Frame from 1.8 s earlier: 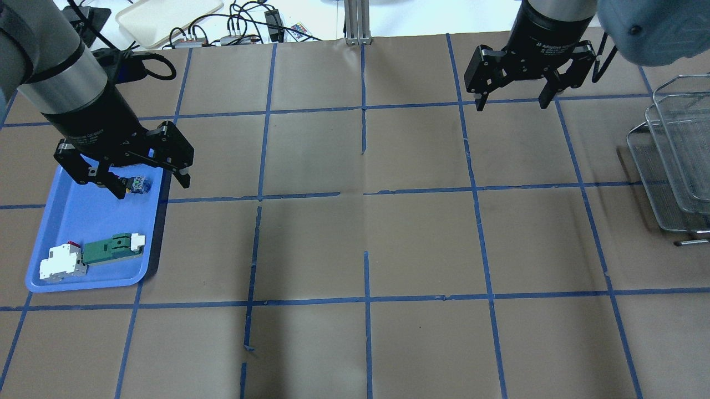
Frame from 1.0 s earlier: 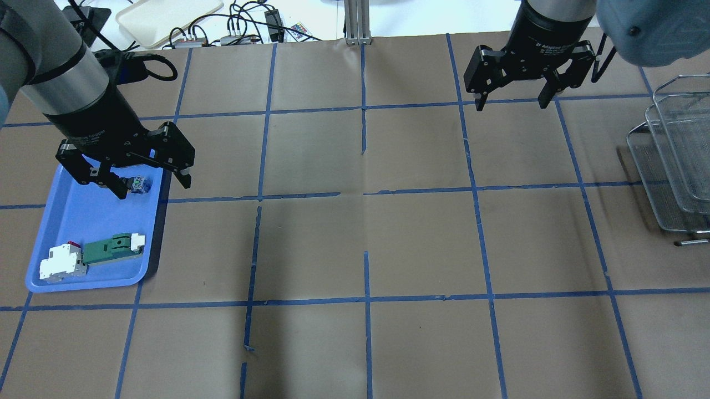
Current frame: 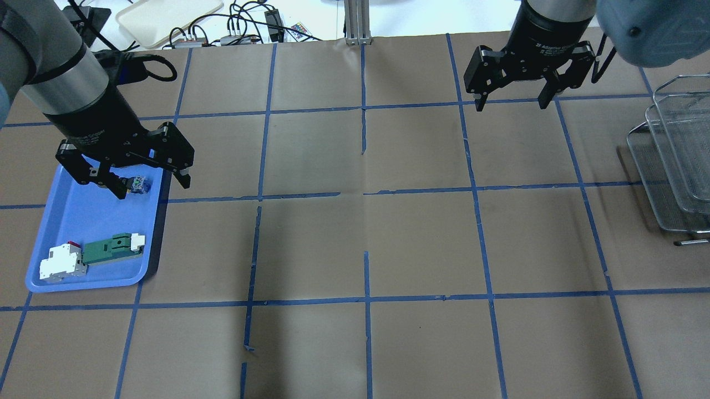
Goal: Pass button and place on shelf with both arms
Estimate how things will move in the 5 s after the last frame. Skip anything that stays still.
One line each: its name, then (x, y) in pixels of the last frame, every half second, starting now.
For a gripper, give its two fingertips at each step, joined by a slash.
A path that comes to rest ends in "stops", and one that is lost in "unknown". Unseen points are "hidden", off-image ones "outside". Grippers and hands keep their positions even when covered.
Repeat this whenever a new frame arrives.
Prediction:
robot's left gripper: (128, 195)/(186, 185) (99, 188)/(156, 172) (21, 175)/(69, 142) (26, 176)/(54, 136) (56, 178)/(68, 140) (86, 186)/(94, 151) (103, 191)/(110, 158) (109, 195)/(116, 163) (112, 199)/(120, 168) (119, 193)/(122, 178) (113, 184)/(117, 170)

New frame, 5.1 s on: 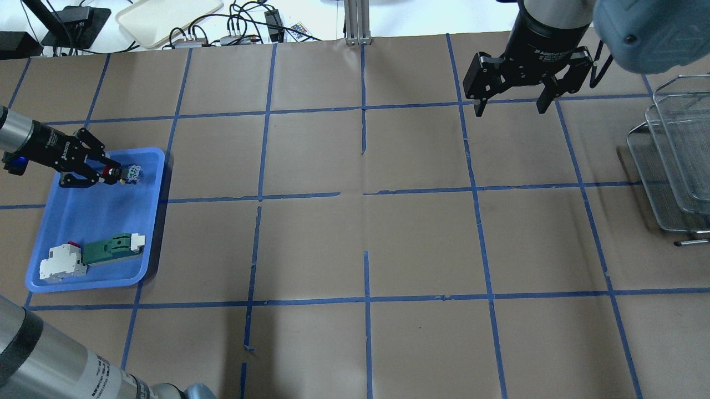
red push button: (122, 174) (194, 155) (267, 137) (339, 118) (381, 117) (405, 119) (414, 122) (423, 124) (424, 124) (418, 122) (417, 122)
robot's left gripper: (114, 180)/(117, 166) (150, 148)/(152, 133) (244, 125)/(245, 110) (327, 130)/(327, 114) (373, 134)/(371, 118) (393, 132)/(391, 115) (403, 137)/(401, 119) (408, 138)/(405, 120) stops
robot's right gripper: (480, 112)/(538, 109) (482, 114)/(538, 107) (487, 109)/(541, 96) (485, 110)/(529, 86) (483, 120)/(503, 80) (468, 134)/(464, 88) (455, 134)/(446, 88) (441, 141)/(434, 98) (435, 144)/(429, 104) (426, 146)/(421, 116) (424, 141)/(421, 122)

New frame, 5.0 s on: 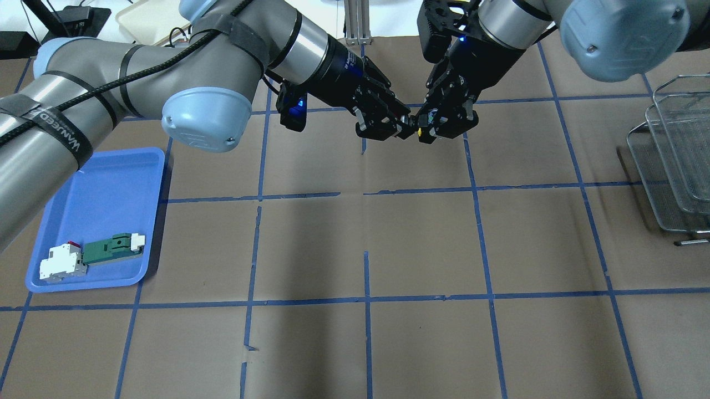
red push button: (417, 122) (417, 122) (429, 119) (576, 116) (693, 121) (707, 131) (707, 137) stops
robot's left gripper: (410, 135)/(407, 116) (408, 143)/(402, 105) (386, 137)/(381, 95) (249, 137)/(259, 95) (129, 157)/(165, 121) (93, 168)/(141, 135) (122, 170)/(182, 157) (142, 174)/(199, 170) (131, 171)/(188, 168) stops
robot's right gripper: (424, 141)/(421, 122) (424, 140)/(420, 120) (467, 126)/(465, 108) (599, 119)/(596, 102) outside/(709, 112) outside outside (665, 115)/(669, 74) (526, 109)/(555, 73) (481, 113)/(529, 89) (501, 103)/(561, 97)

